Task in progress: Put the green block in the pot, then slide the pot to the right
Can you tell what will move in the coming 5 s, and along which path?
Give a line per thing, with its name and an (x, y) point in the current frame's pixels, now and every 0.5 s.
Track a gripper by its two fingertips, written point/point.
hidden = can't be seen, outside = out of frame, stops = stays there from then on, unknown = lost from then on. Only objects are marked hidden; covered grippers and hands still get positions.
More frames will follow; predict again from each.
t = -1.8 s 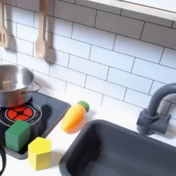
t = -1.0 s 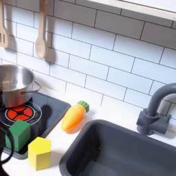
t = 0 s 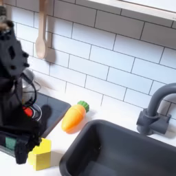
green block: (18, 136) (18, 136) (18, 136) (18, 136) (18, 136) (18, 136) (18, 136) (18, 136) (19, 138) (20, 141) (12, 139)
black robot gripper: (21, 163)/(0, 153) (26, 146)/(0, 137) (30, 136)/(0, 127) (31, 134)/(0, 125) (33, 131)/(0, 124) (33, 136)/(1, 130) (34, 139)/(2, 133) (35, 142)/(4, 136) (33, 143)/(7, 138) (31, 144)/(10, 140) (24, 144)/(3, 139)

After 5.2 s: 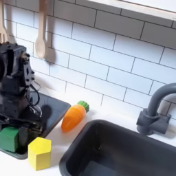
green block: (9, 139) (3, 125) hidden (0, 85) (0, 75) (1, 67) (3, 70) (7, 80) (10, 83) (12, 84) (16, 87)
steel pot: (11, 86) (11, 86) (11, 86) (11, 86) (11, 86) (11, 86) (11, 86) (11, 86) (11, 86) (12, 87) (14, 89)
black robot gripper: (21, 143)/(0, 138) (13, 127)/(0, 121) (6, 105)/(0, 99) (6, 89)/(0, 84) (9, 79)/(0, 75) (11, 71)/(0, 67) (15, 71)/(0, 67) (22, 73)/(0, 69) (24, 79)/(0, 74) (26, 85)/(1, 81) (29, 91)/(4, 87)

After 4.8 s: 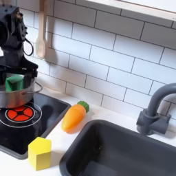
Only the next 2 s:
green block: (13, 85) (21, 90) (28, 94) (35, 98) (42, 102)
steel pot: (12, 87) (18, 91) (23, 95) (30, 100) (35, 103)
black robot gripper: (26, 89)/(1, 84) (34, 94)/(9, 90) (41, 100)/(16, 97) (48, 105)/(23, 102) (54, 108)/(29, 105)

